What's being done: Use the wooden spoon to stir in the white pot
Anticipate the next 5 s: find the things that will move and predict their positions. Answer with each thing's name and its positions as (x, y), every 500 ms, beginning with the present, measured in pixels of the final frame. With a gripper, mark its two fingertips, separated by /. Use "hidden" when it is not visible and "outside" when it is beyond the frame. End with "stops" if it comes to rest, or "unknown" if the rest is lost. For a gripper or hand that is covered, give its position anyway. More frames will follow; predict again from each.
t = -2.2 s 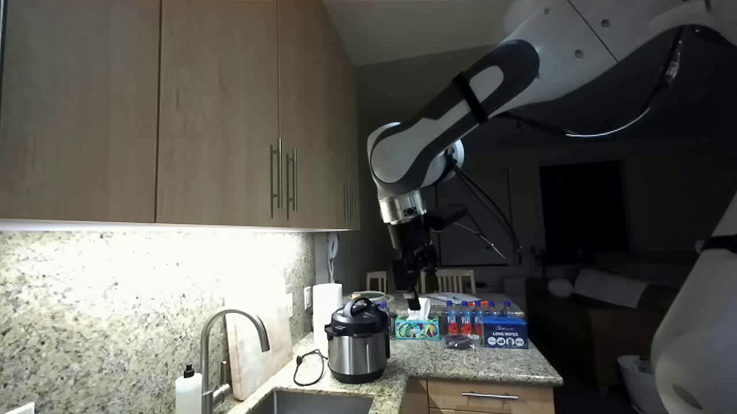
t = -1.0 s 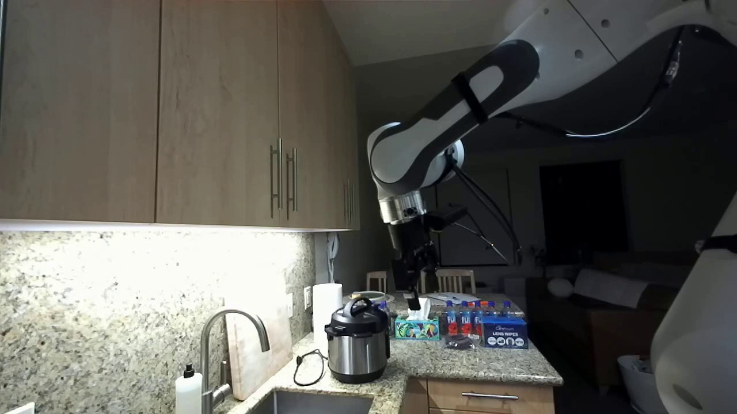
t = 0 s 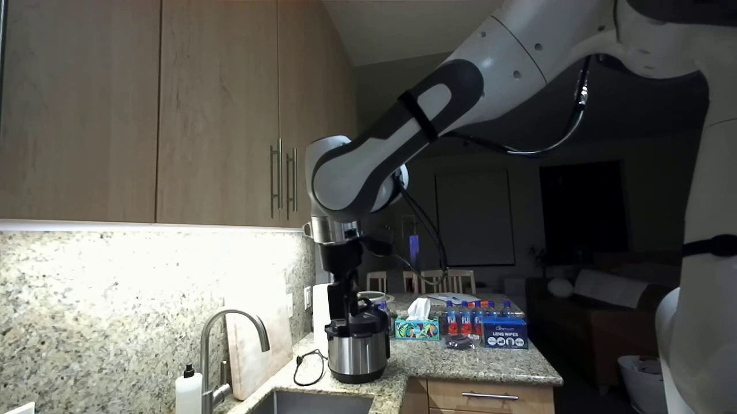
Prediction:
gripper: (356, 311)/(347, 335) (298, 358)/(282, 385) (280, 412)/outside outside outside outside outside outside outside outside outside

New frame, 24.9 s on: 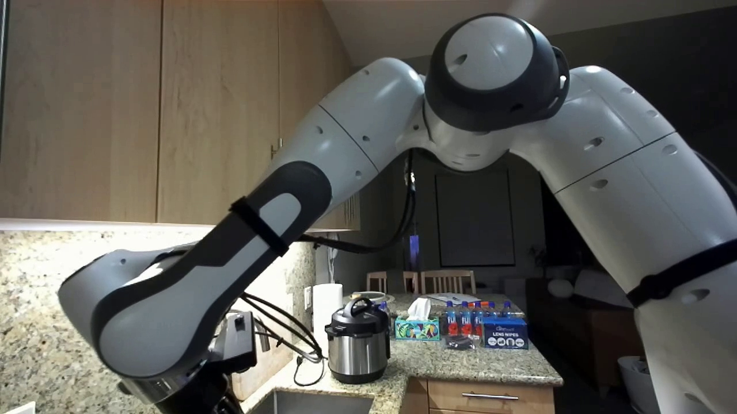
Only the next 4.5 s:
gripper: outside outside outside (288, 410)/outside outside outside outside outside outside outside

